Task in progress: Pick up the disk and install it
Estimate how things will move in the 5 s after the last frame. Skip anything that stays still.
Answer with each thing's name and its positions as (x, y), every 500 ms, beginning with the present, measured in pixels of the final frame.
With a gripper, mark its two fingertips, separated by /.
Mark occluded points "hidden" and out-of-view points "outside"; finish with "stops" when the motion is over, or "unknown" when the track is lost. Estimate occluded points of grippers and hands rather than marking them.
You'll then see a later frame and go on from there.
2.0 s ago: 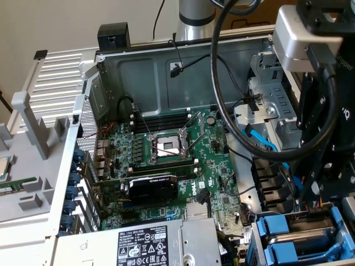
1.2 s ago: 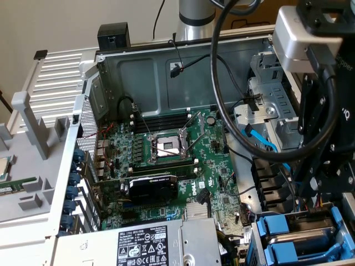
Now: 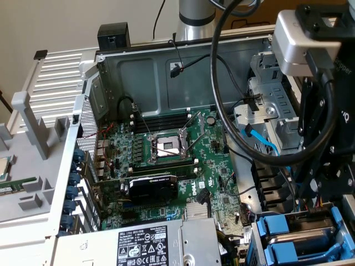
black robot gripper: (300, 202)/(298, 198) (299, 202)/(296, 195) (298, 202)/(295, 193) (298, 202)/(295, 193) (298, 202)/(295, 193) (298, 199)/(295, 190) (298, 197)/(295, 188) (297, 194)/(294, 185) (297, 194)/(293, 185) (297, 194)/(294, 186) (298, 193)/(296, 188)

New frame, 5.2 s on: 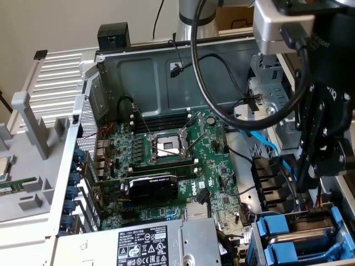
black robot gripper: (298, 193)/(296, 188) (299, 194)/(297, 190) (300, 196)/(298, 192) (299, 196)/(298, 192) (299, 197)/(297, 193) (299, 198)/(297, 194) (298, 200)/(296, 196) (297, 202)/(296, 198) (297, 203)/(295, 199) (298, 205)/(296, 201) (299, 207)/(298, 203)

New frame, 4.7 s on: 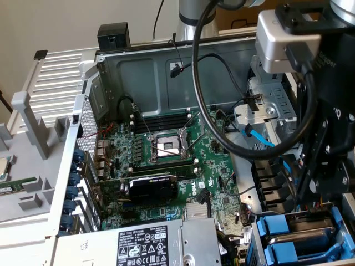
black robot gripper: (298, 205)/(297, 201) (300, 208)/(298, 204) (300, 210)/(298, 206) (298, 211)/(296, 207) (298, 211)/(296, 207) (298, 212)/(297, 208) stops

